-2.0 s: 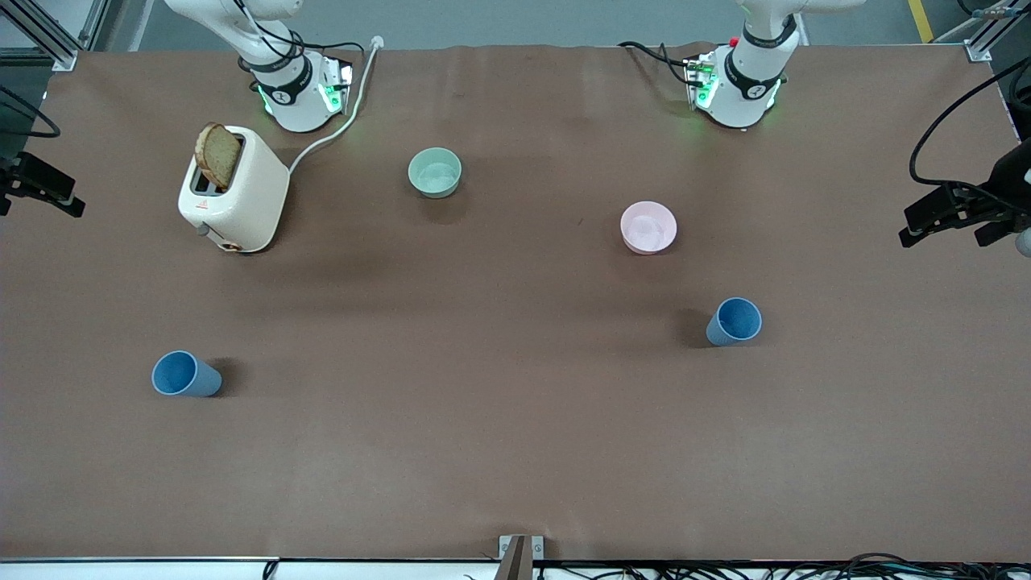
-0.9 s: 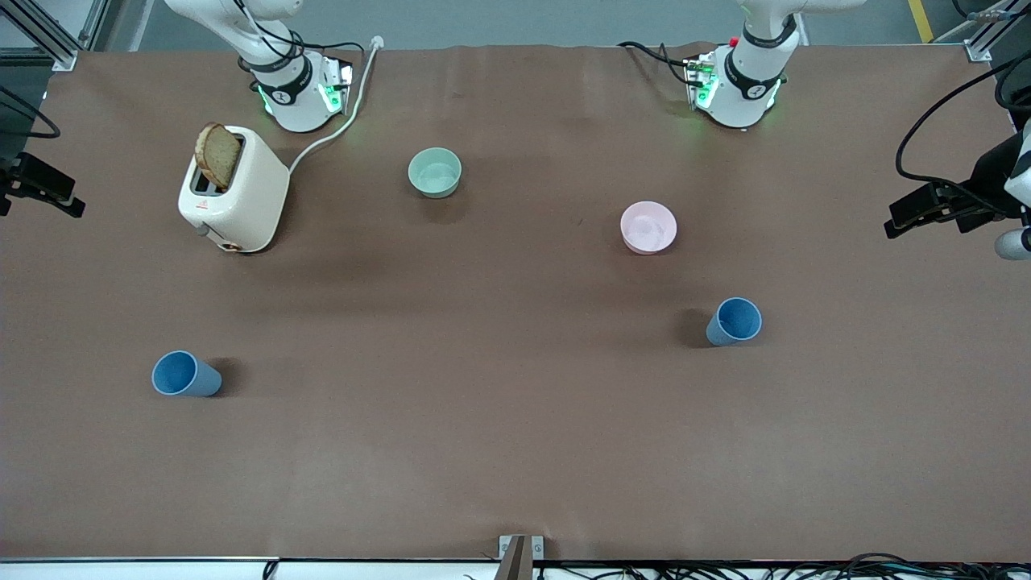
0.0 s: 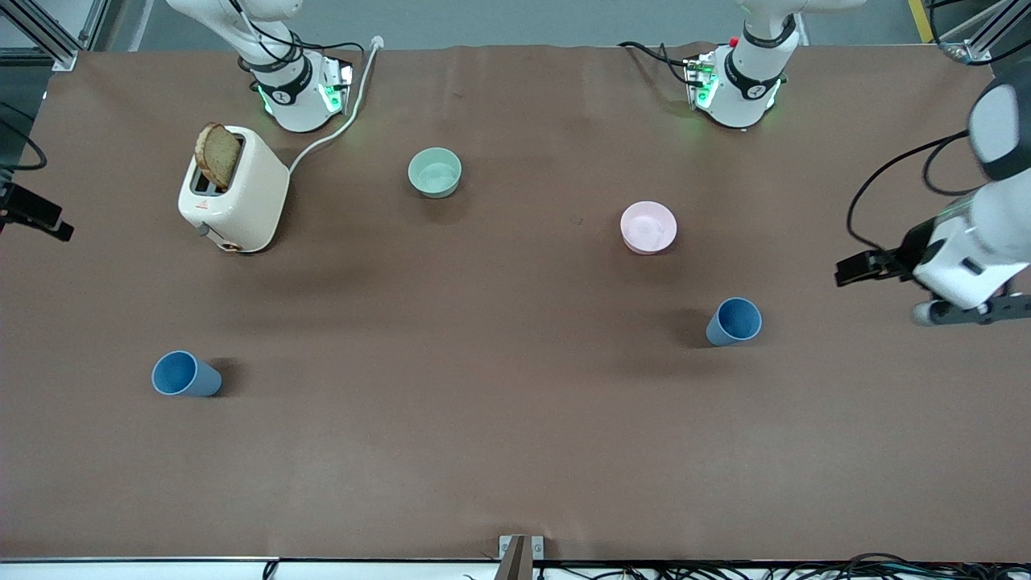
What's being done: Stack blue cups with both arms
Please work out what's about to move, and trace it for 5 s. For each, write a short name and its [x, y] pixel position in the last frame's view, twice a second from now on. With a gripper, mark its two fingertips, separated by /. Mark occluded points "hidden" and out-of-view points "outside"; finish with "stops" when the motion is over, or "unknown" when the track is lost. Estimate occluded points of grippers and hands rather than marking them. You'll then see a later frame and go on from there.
blue cup: [187, 375] [187, 375] [187, 375] [187, 375] [187, 375] [187, 375] [189, 377] [162, 365] [135, 297] [116, 225] [87, 208]
blue cup: [735, 322] [735, 322] [735, 322] [735, 322] [735, 322] [735, 325] [741, 337] [698, 340] [596, 313] hidden hidden
robot's left gripper: [843, 279]/[900, 274] [785, 303]/[835, 300] [743, 329]/[788, 327] [737, 327]/[780, 326] [747, 327]/[766, 327] [753, 327]/[758, 327] [759, 336]/[763, 336] [722, 346]/[725, 346] [610, 317]/[613, 318] [551, 300]/[553, 302] [522, 289]/[524, 291]
robot's right gripper: [3, 229]/[68, 234] [33, 306]/[85, 310] [88, 361]/[128, 366] [131, 373]/[164, 378] [154, 378]/[180, 382] [168, 378]/[180, 380] [174, 378]/[176, 378] [143, 370]/[145, 370] [115, 296]/[117, 296] [97, 224]/[100, 224] [69, 211]/[72, 212]

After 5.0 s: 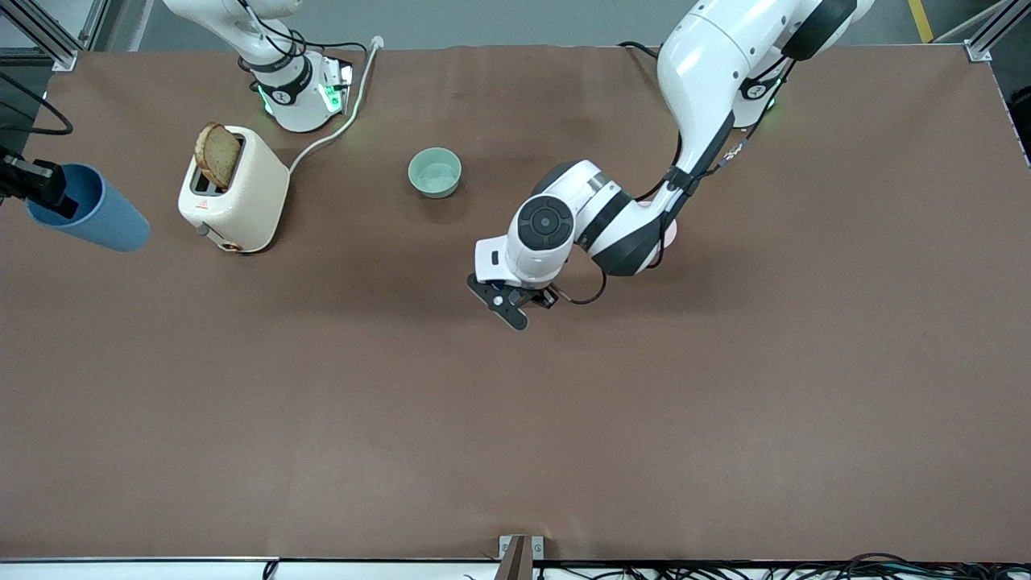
blue cup: [87, 208] [90, 219] [93, 230] [155, 236] [264, 245] [396, 250] [475, 261] [499, 263] [503, 269] [504, 276] [503, 284]
robot's left gripper: [522, 289]/[524, 291] [519, 298]/[522, 301] [509, 272]/[537, 298] [648, 318]/[701, 342] [772, 357]/[832, 367] [778, 357]/[840, 365] [796, 358]/[860, 362] [879, 331]/[950, 327] [938, 313]/[1008, 303] [941, 288]/[1012, 281] [918, 278]/[989, 273]
robot's right gripper: [69, 211]/[72, 212] [80, 229]/[83, 229] [76, 234]/[79, 235] [90, 234]/[93, 235] [220, 251]/[223, 251] [377, 254]/[380, 254] [454, 264]/[456, 264] [475, 265]/[477, 266] [479, 271]/[481, 271] [478, 274]/[485, 275] [449, 274]/[489, 279]

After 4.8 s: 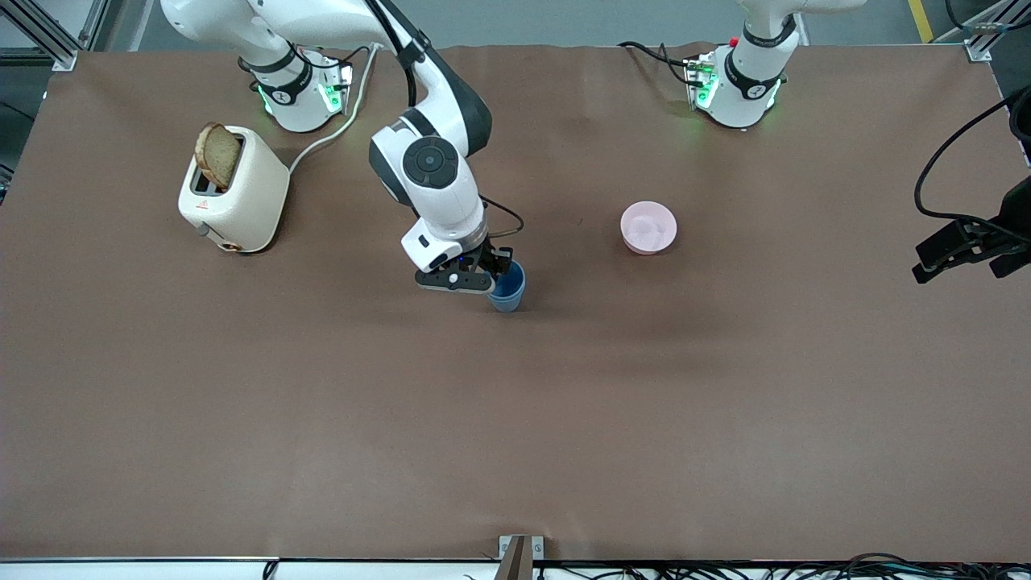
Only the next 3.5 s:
robot's left gripper: [919, 278]/[990, 272] [911, 270]/[981, 265] [903, 265]/[972, 260] stops
robot's right gripper: [467, 274]/[494, 276] [345, 277]/[395, 284] [139, 274]/[190, 287] [38, 206]/[102, 217] [12, 166]/[80, 173] outside/[71, 169] [2, 173]/[74, 172] [12, 177]/[82, 175]

